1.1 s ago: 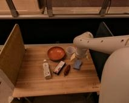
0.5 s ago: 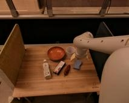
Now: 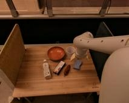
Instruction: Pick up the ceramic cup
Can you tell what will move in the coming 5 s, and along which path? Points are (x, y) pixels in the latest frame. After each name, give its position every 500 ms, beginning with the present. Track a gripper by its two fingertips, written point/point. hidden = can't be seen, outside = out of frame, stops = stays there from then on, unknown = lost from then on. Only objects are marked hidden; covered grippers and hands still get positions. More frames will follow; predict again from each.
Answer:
translucent plastic cup: (70, 52) (70, 52) (70, 52) (70, 52) (70, 52) (71, 53) (70, 53) (70, 53) (70, 52) (71, 46) (72, 42)
robot's right gripper: (72, 61)/(86, 61) (72, 61)/(86, 61) (75, 56)/(89, 56) (72, 48)/(84, 47) (69, 47)/(81, 46) (72, 49)/(84, 49) (71, 50)/(82, 51) (70, 53)/(79, 54) (73, 53)/(75, 53) (74, 47)/(75, 47) (76, 42)/(77, 42)

